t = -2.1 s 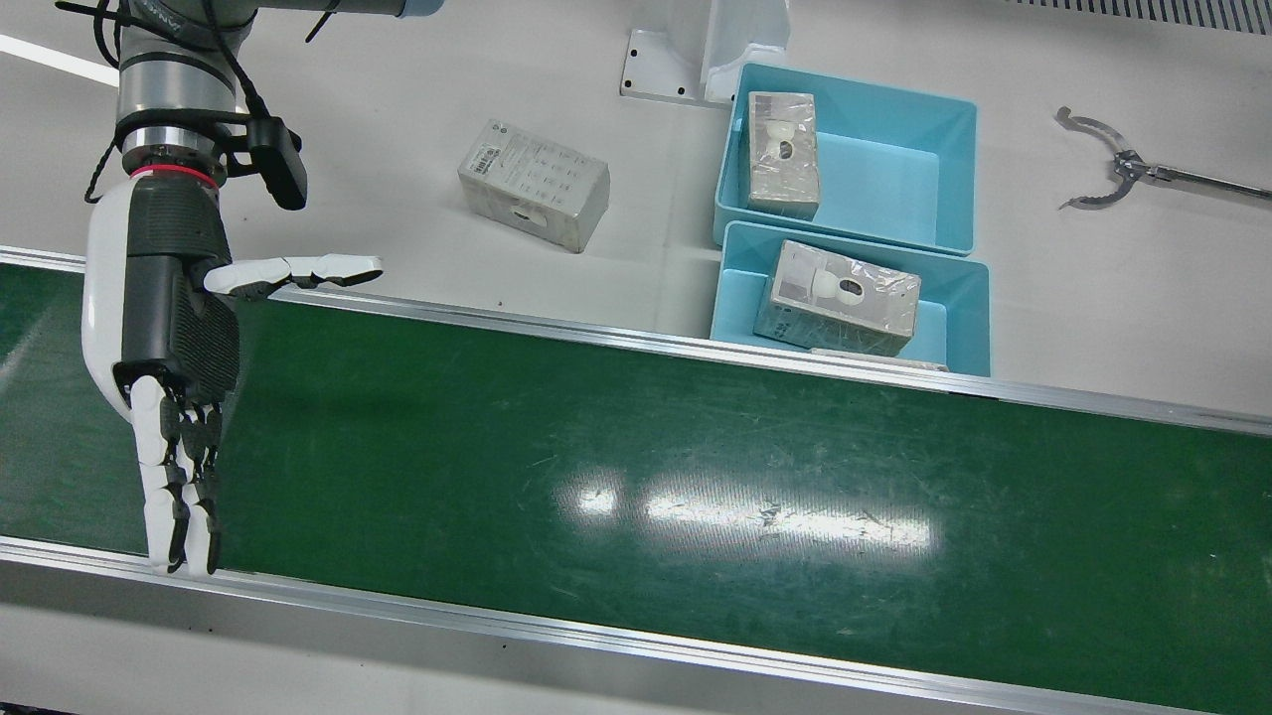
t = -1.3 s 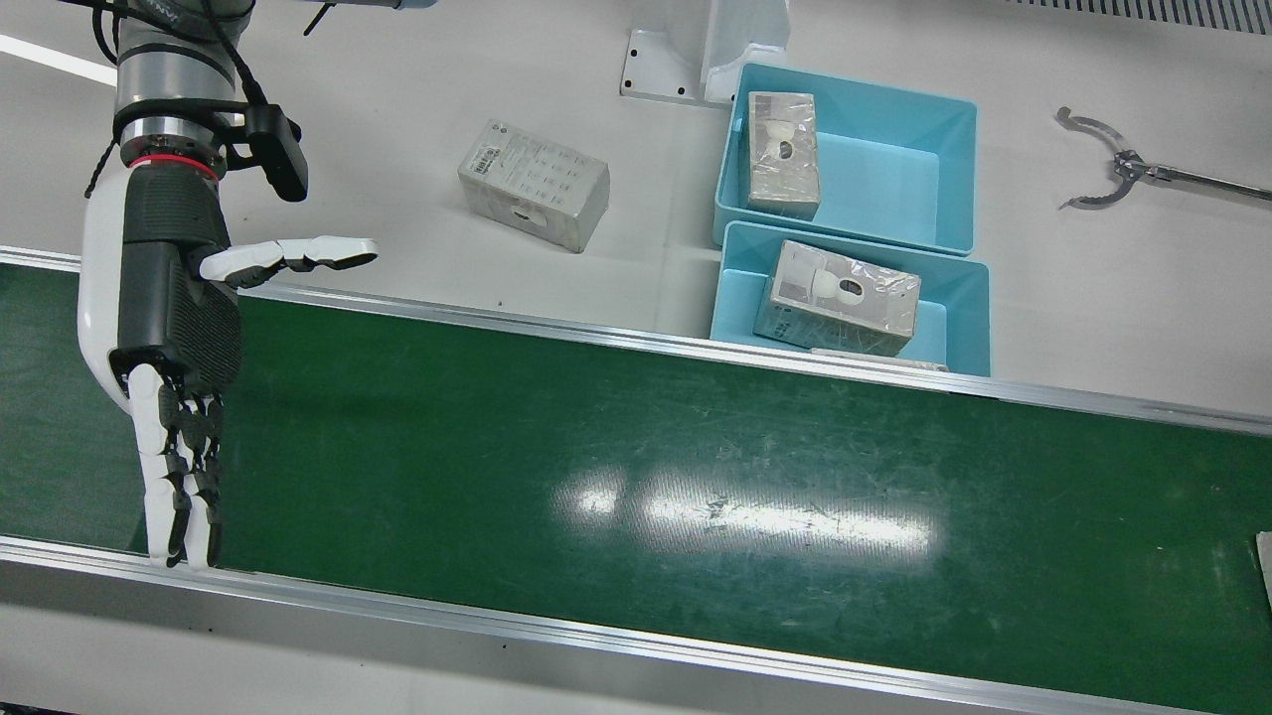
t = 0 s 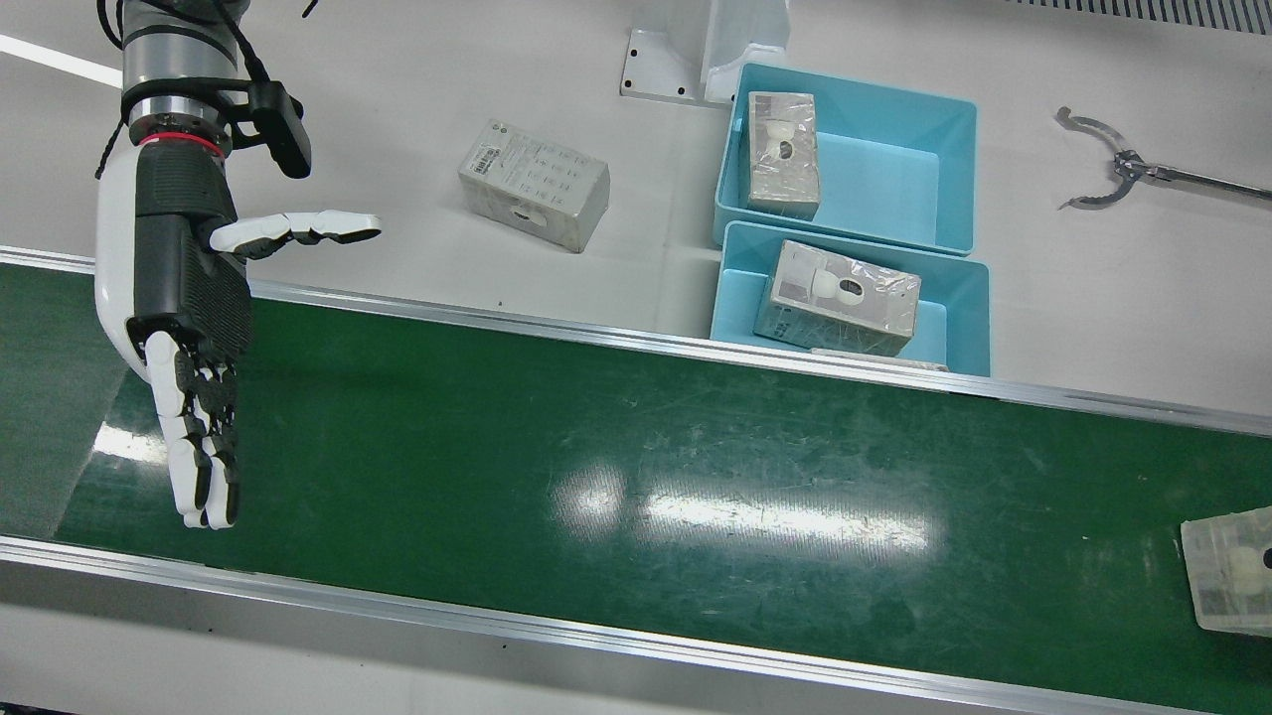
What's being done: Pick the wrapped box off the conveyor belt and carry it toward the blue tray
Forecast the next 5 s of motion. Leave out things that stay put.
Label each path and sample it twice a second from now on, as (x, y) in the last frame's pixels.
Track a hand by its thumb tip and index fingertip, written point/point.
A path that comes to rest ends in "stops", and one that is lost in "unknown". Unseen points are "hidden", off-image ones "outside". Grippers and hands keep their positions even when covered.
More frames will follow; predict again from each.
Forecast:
tall plastic-wrapped white box: (1234, 570) (1225, 563) (1216, 556) (1192, 548) (1167, 541) (1137, 534) (1097, 528) (1054, 522) (1007, 516) (961, 509) (917, 504)
five-fingered robot hand: (380, 226)/(191, 522) (377, 225)/(194, 518) (374, 224)/(197, 514) (372, 224)/(194, 511) (371, 223)/(191, 507) (377, 226)/(201, 506) (395, 234)/(232, 509) (410, 247)/(257, 519) (421, 270)/(273, 540) (427, 273)/(278, 548) (431, 273)/(281, 553)

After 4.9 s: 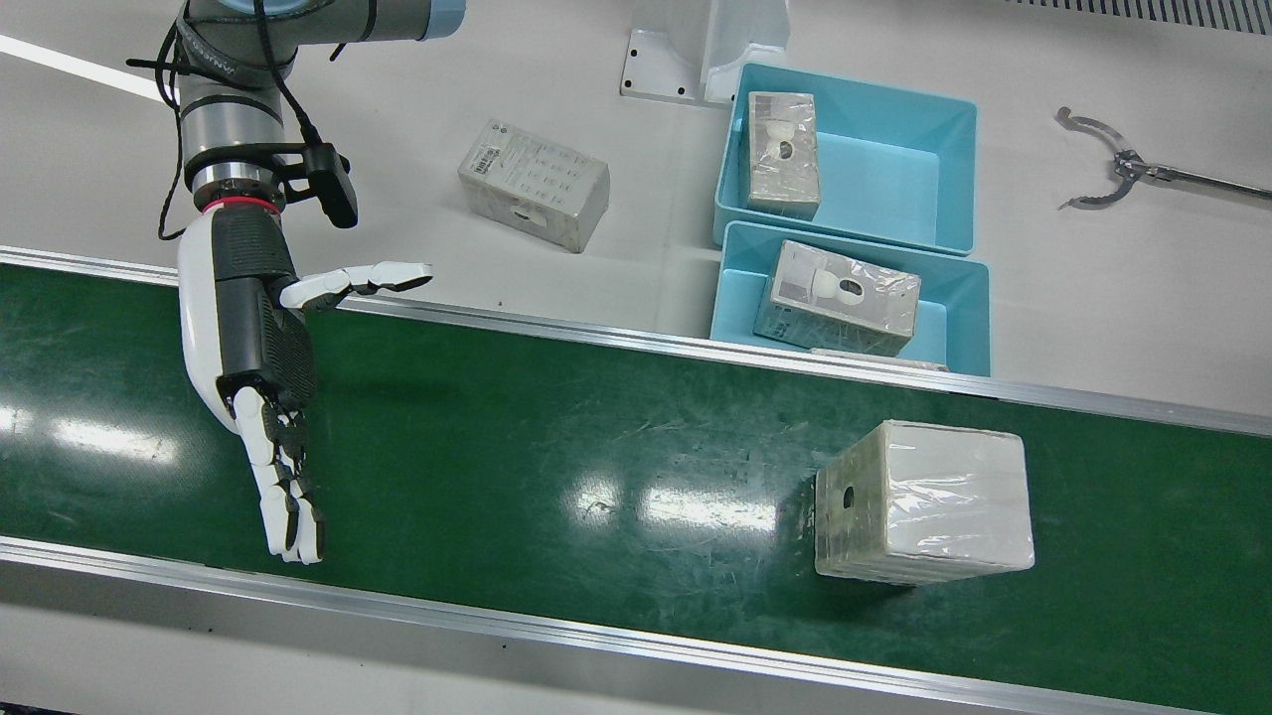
tall plastic-wrapped white box: (924, 505) (888, 500) (848, 494) (807, 487) (762, 481) (713, 474) (664, 467) (617, 461) (573, 455) (529, 449) (487, 443)
five-fingered robot hand: (431, 272)/(280, 552) (429, 278)/(284, 556) (436, 291)/(289, 560) (443, 305)/(294, 564) (448, 311)/(299, 568) (452, 312)/(305, 571) (456, 313)/(310, 575) (461, 318)/(318, 579) (468, 326)/(328, 583) (475, 334)/(338, 588) (480, 338)/(352, 584)

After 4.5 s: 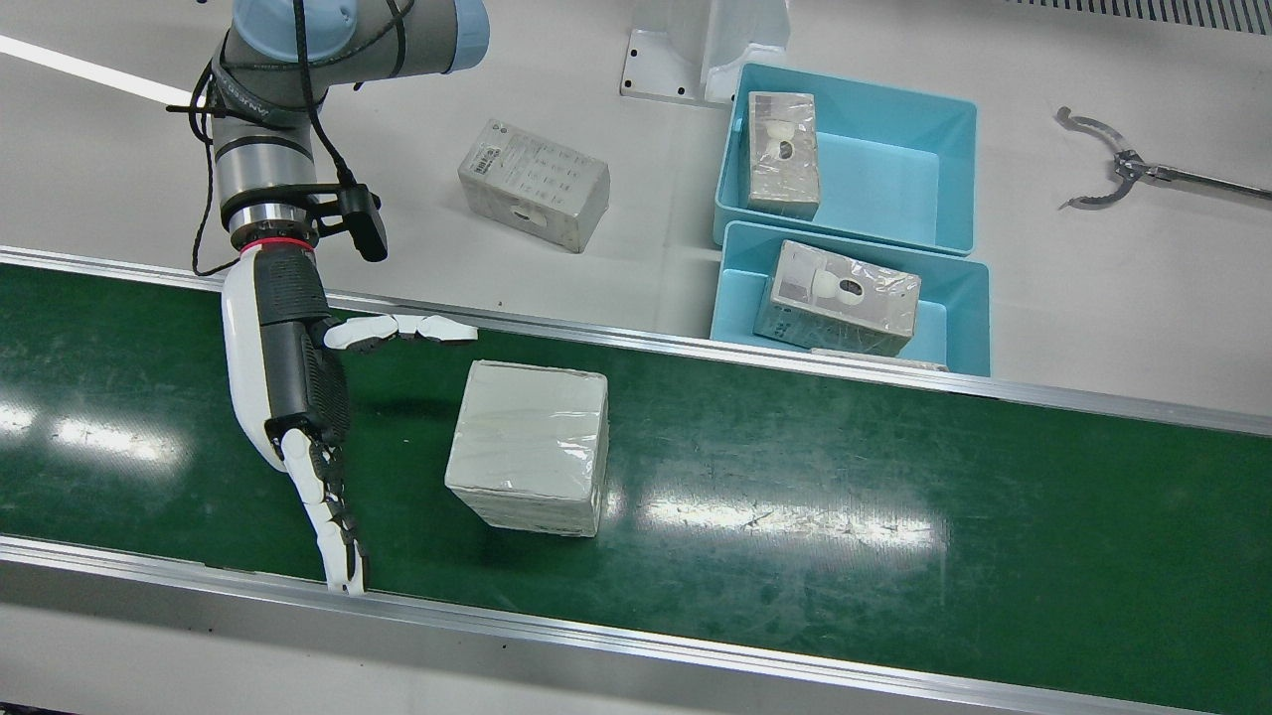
tall plastic-wrapped white box: (529, 449) (487, 443) (445, 437) (418, 430) (459, 394) (568, 317) (678, 240) (750, 181) (823, 123) (880, 84) (879, 126)
five-fingered robot hand: (475, 334)/(338, 588) (480, 338)/(352, 584) (484, 343)/(365, 580) (484, 342)/(398, 555) (512, 306)/(473, 491) (594, 230)/(567, 416) (676, 155)/(662, 342) (748, 100)/(744, 276) (821, 46)/(827, 211) (879, 2)/(896, 160) (880, 5)/(912, 166)

